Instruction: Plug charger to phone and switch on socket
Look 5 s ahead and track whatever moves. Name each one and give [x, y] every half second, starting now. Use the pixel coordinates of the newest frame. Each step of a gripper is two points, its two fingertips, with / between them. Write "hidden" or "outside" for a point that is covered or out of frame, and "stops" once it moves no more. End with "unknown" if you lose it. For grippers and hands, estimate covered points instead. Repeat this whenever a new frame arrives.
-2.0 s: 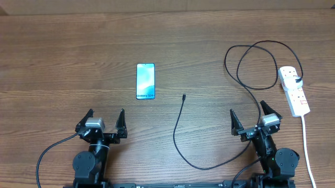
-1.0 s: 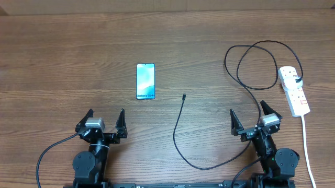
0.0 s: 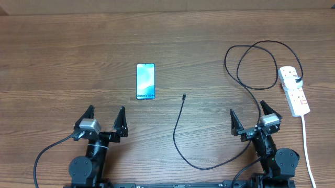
robot's left gripper: [94, 106]/[122, 108] [83, 111]/[118, 119] [91, 76]/[126, 79] [128, 76]/[131, 75] [132, 86]/[148, 83] [134, 84]/[157, 81] [130, 82]/[153, 80] [133, 83]/[155, 81] [133, 81]/[155, 80] [136, 81]/[157, 80] [136, 83]/[158, 81]

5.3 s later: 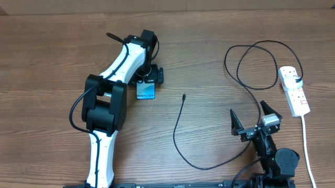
blue-screen smartphone: [146, 81] [146, 81] [146, 81] [148, 81] [148, 81] [148, 81] [148, 81] [149, 80] [149, 80] [157, 80] [170, 80]
robot's left gripper: [136, 85]/[158, 83] [137, 82]/[159, 81] [136, 84]/[159, 82] [138, 83]/[157, 82] [136, 83]/[158, 82] [138, 84]/[157, 83] [139, 83]/[158, 81] [140, 82]/[157, 81] [142, 82]/[157, 80] [152, 84]/[165, 80] [164, 83]/[175, 77]
robot's right gripper: [233, 110]/[261, 102] [233, 110]/[261, 102] [233, 110]/[261, 102] [233, 110]/[261, 102] [233, 110]/[261, 102] [233, 110]/[261, 102] [233, 110]/[261, 102] [233, 110]/[261, 102] [233, 110]/[261, 102] [233, 110]/[261, 102] [223, 117]/[246, 105]

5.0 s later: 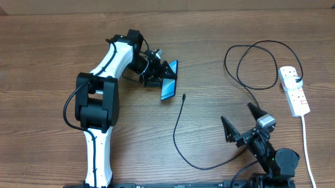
blue-screen smartphone: [170, 80] [173, 81] [176, 82] [183, 88] [188, 92] [188, 92] [188, 92] [188, 92] [185, 92] [181, 93] [172, 94]
robot's left gripper: [164, 83]/[174, 77] [165, 83]/[175, 77] [170, 85]/[180, 80] [170, 84]/[181, 79] [157, 89]/[177, 83] [170, 80]/[193, 82] [176, 81]/[199, 82] [174, 94]/[197, 94] [173, 92]/[192, 93] [169, 92]/[190, 92] [158, 90]/[180, 89]
robot's right gripper: [224, 116]/[248, 104] [225, 113]/[242, 101] [216, 94]/[226, 97] [194, 95]/[206, 100] [203, 95]/[220, 101] [249, 84]/[268, 97] [253, 86]/[271, 102] stops

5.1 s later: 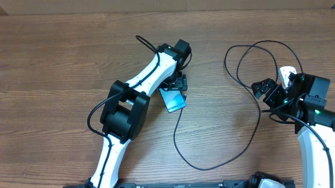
blue-screen smartphone: [171, 94] [168, 96] [163, 96] [157, 97] [156, 97] [156, 97] [156, 96] [157, 95] stops
robot's left gripper: [156, 91]/[178, 90] [153, 95]/[175, 94] [145, 91]/[165, 91] [145, 97]/[165, 94] [152, 103]/[173, 101] [145, 106]/[168, 102] [146, 99]/[166, 99] [147, 96]/[167, 97] [149, 87]/[169, 91] [146, 89]/[168, 91] [147, 92]/[167, 91]

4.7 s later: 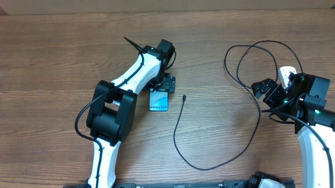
blue-screen smartphone: [159, 93] [156, 92] [153, 88] [151, 85] [150, 86] [150, 86] [150, 86] [158, 88] [167, 90] [172, 91] [172, 91]
robot's left gripper: [146, 91]/[167, 92] [148, 91]/[166, 90] [143, 83]/[158, 81] [140, 85]/[158, 82] [140, 84]/[159, 81] [141, 84]/[159, 81] [142, 83]/[158, 82] [151, 84]/[167, 81] [162, 88]/[176, 83] [162, 89]/[181, 82] [161, 89]/[180, 86]
robot's right gripper: [253, 86]/[271, 102] [253, 86]/[271, 102] [253, 86]/[271, 102] [253, 86]/[271, 102] [253, 86]/[271, 102] [253, 86]/[271, 102] [253, 86]/[271, 102] [255, 86]/[272, 102] [232, 88]/[245, 97] [220, 96]/[239, 106] [219, 99]/[238, 109]

